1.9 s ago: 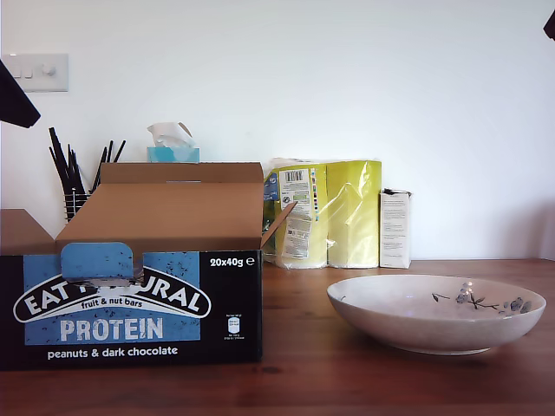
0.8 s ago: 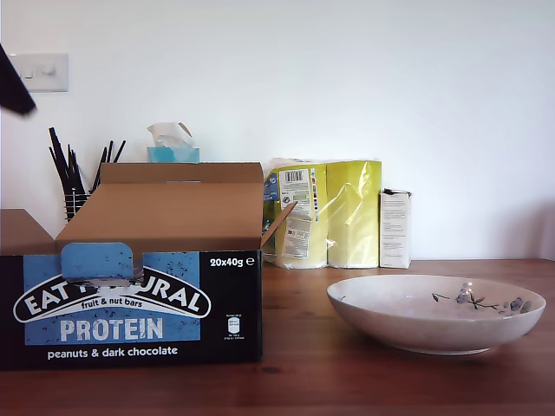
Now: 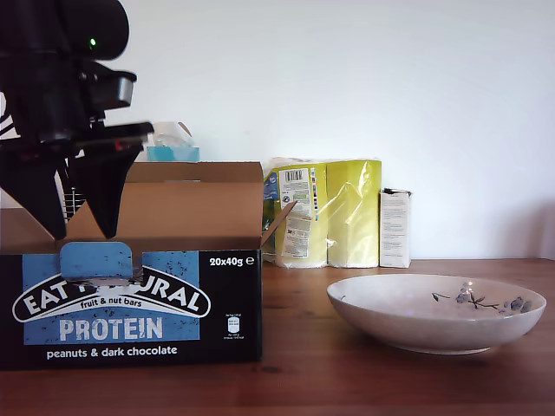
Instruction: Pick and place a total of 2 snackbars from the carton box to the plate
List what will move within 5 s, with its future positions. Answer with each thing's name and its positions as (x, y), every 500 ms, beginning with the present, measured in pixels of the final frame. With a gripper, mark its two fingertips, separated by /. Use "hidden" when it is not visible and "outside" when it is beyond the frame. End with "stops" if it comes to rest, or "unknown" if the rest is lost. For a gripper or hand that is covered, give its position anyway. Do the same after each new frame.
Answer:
blue wrapped snack bar: hidden hidden hidden hidden hidden hidden (179, 151) (305, 196) (431, 241) (445, 259) (458, 301)
left gripper: (60, 238)/(110, 237) (65, 270)/(115, 272) (64, 273)/(105, 276) (66, 288)/(108, 290) (72, 278)/(106, 281) (102, 235)/(133, 237) (166, 142)/(203, 140) (291, 185)/(329, 182) (416, 227)/(454, 224) (431, 245)/(468, 246) (433, 247)/(463, 247)

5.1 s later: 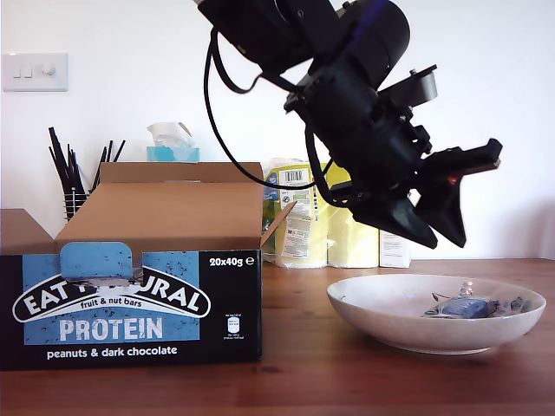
blue wrapped snack bar: hidden hidden hidden hidden hidden hidden hidden hidden (117, 182) (226, 117) (317, 82)
left gripper: (434, 247)/(462, 246) (300, 159)/(313, 158) (190, 160)/(197, 159) (140, 198)/(164, 196) (121, 221)/(172, 218) (110, 265)/(171, 264) (109, 288)/(158, 288) (112, 282)/(149, 282) (113, 196)/(147, 198) (217, 117)/(253, 113) (305, 85)/(341, 75)

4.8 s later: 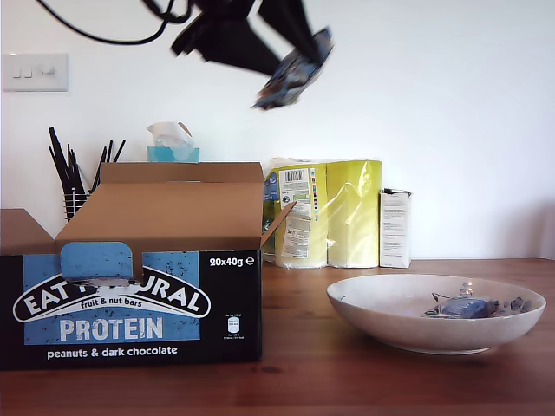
blue wrapped snack bar: (295, 72) (350, 96) (417, 120) (414, 193) (411, 265) (416, 291) (418, 302) stops
left gripper: (283, 75)/(318, 64) (339, 101)/(376, 90) (407, 123)/(442, 115) (404, 192)/(440, 191) (401, 262)/(437, 267) (408, 264)/(436, 266) (413, 191)/(430, 190) (400, 95)/(408, 91) (326, 107)/(333, 104) (190, 98)/(196, 94) (74, 106)/(81, 99)
right gripper: outside outside outside outside outside outside outside outside outside (478, 16)/(484, 24) (515, 44)/(522, 53)

